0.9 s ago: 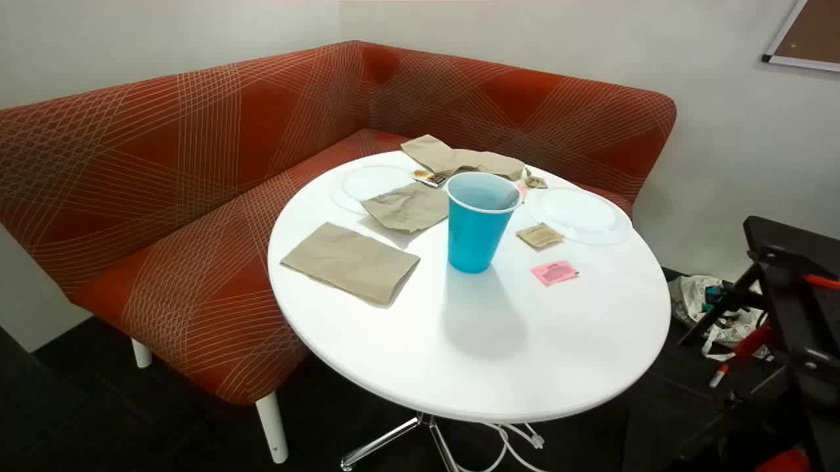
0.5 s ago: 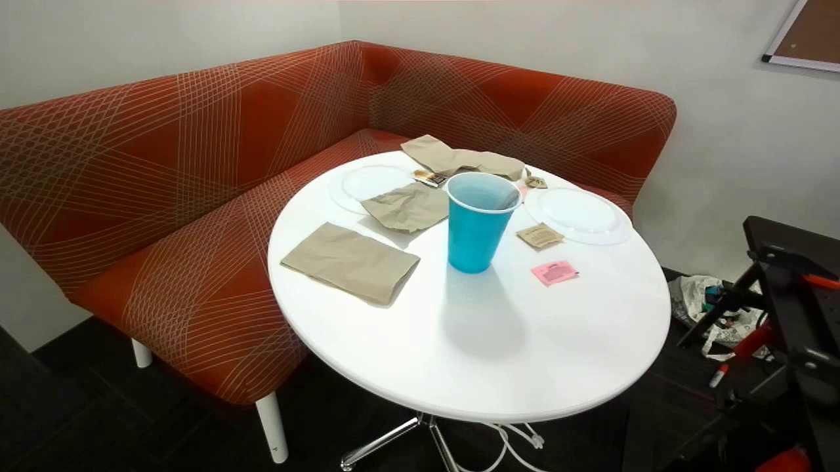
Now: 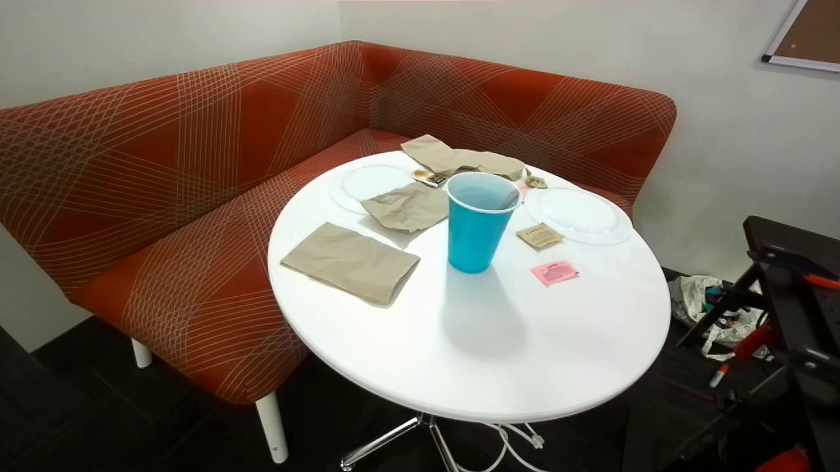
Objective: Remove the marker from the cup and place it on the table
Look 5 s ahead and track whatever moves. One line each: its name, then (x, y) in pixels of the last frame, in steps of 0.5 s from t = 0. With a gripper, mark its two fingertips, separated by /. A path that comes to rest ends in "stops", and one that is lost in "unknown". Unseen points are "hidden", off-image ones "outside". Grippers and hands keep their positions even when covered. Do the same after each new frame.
gripper: outside outside outside (585, 50)/(607, 77) (545, 102)/(559, 135) (512, 137)/(515, 168) (498, 168)/(497, 190) (492, 185)/(490, 204) (496, 195)/(493, 215) (498, 203)/(495, 222) (493, 209)/(492, 215)

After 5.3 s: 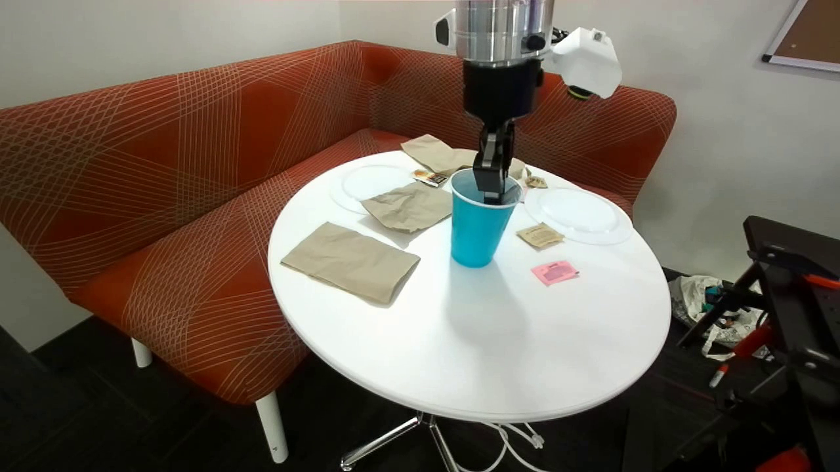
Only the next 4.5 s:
gray marker with black cap: (487, 218) (504, 163) (521, 108) (531, 77) (523, 90) (516, 103) (508, 130) hidden (495, 214) (495, 214)
gripper: (494, 204)/(492, 209) (515, 163)/(514, 168) (531, 99)/(529, 103) (545, 35)/(542, 38) (545, 24)/(540, 26) (532, 65)/(526, 67) (515, 125)/(510, 128) (508, 160)/(502, 163) (507, 168)/(499, 172) (518, 144)/(487, 157)

